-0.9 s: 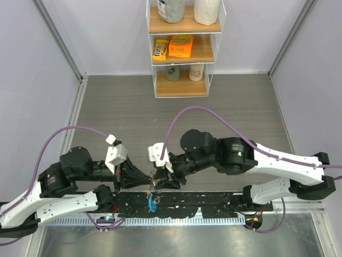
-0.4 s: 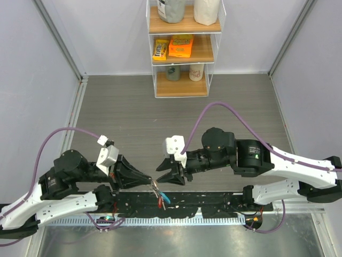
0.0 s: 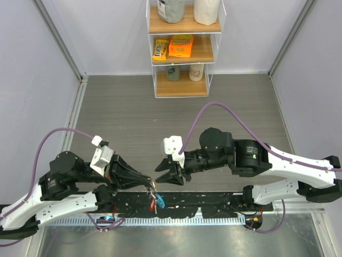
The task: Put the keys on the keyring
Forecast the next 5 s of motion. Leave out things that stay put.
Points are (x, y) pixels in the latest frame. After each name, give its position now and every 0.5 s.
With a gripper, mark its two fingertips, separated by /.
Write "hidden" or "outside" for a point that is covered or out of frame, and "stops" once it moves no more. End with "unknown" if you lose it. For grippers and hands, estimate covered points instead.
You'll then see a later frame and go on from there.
large keyring with blue handle and keys: (156, 197) (153, 192) (145, 189) (151, 182) (157, 176) (158, 170) (157, 166) (157, 161) (161, 152) (174, 140) (180, 141)
robot's left gripper: (150, 180)/(150, 180) (150, 179)/(150, 180) (151, 179)/(151, 179) (149, 178)/(149, 178) (151, 163)/(151, 163) (158, 155)/(158, 155) (157, 153)/(157, 153) (155, 151)/(155, 151) (147, 142)/(153, 160) (141, 142)/(149, 159) (142, 143)/(151, 161)
robot's right gripper: (156, 181)/(155, 171) (154, 179)/(154, 178) (153, 183)/(153, 183) (154, 179)/(154, 174) (170, 177)/(171, 161) (168, 183)/(170, 162) (161, 177)/(163, 167) (166, 162)/(166, 161) (173, 157)/(174, 156) (183, 142)/(183, 141) (189, 145)/(189, 144)

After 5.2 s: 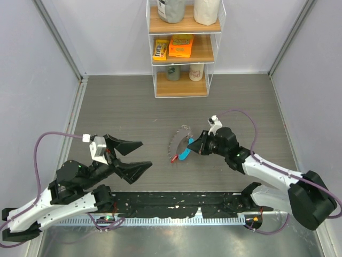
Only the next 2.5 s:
robot's left gripper: (143, 143)/(152, 161) (143, 144)/(153, 162) (142, 143)/(153, 161) (146, 143)/(159, 158) (146, 142)/(159, 158) unknown
robot's right gripper: (189, 146)/(189, 147) (186, 144)/(192, 147) (189, 139)/(200, 139) (201, 129)/(217, 128) (191, 122)/(210, 116) unknown

